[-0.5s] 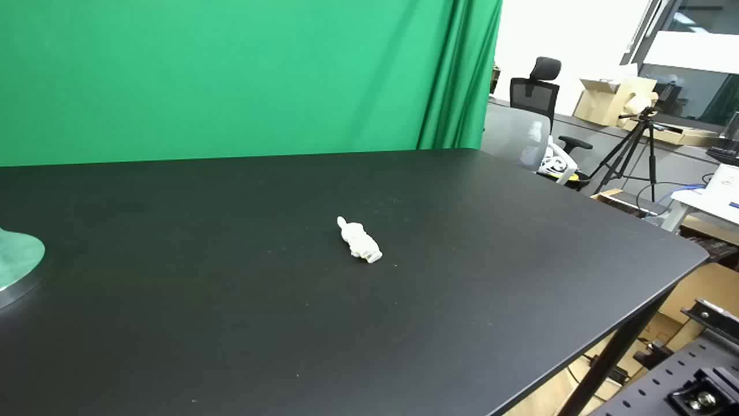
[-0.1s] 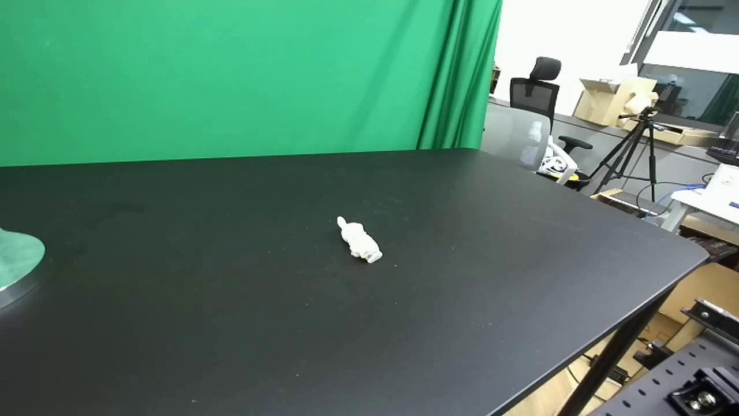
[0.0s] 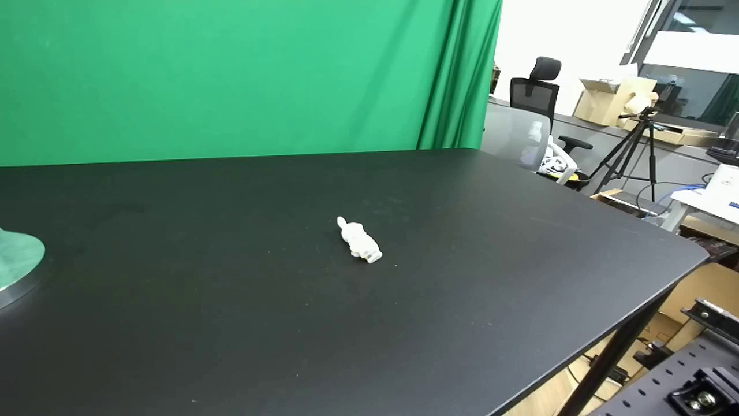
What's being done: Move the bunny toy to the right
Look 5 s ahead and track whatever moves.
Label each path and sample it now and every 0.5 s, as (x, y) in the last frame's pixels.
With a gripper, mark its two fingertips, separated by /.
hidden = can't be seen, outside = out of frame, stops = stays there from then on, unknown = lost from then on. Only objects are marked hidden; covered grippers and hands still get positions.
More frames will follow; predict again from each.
white bunny toy: (360, 240) (360, 240) (360, 240) (360, 240) (360, 240) (360, 240) (360, 240) (360, 240) (362, 237) (367, 228) (418, 185)
gripper: outside outside (636, 98)/(631, 99) (522, 141)/(508, 160) (471, 176)/(437, 191) (439, 208)/(400, 221) (397, 220)/(356, 233) (383, 223)/(342, 237) (376, 243)/(352, 252) (372, 234)/(358, 239) (425, 188)/(411, 191)

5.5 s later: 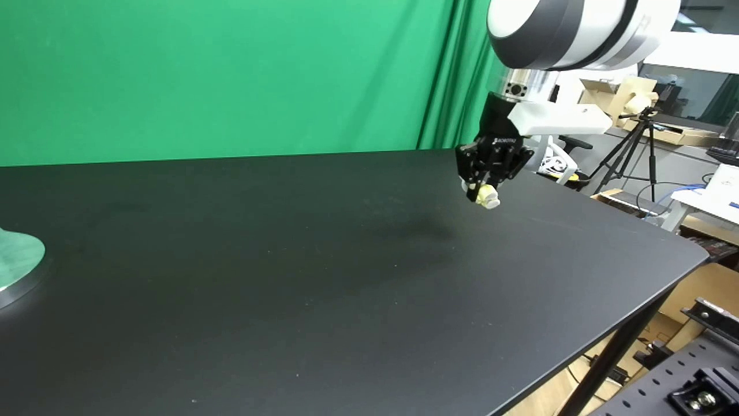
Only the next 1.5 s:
white bunny toy: (482, 193) (485, 206) (489, 219) (492, 231)
gripper: (487, 197)/(473, 198) (501, 217)/(487, 219) (504, 226)/(484, 229) (509, 213)/(474, 219)

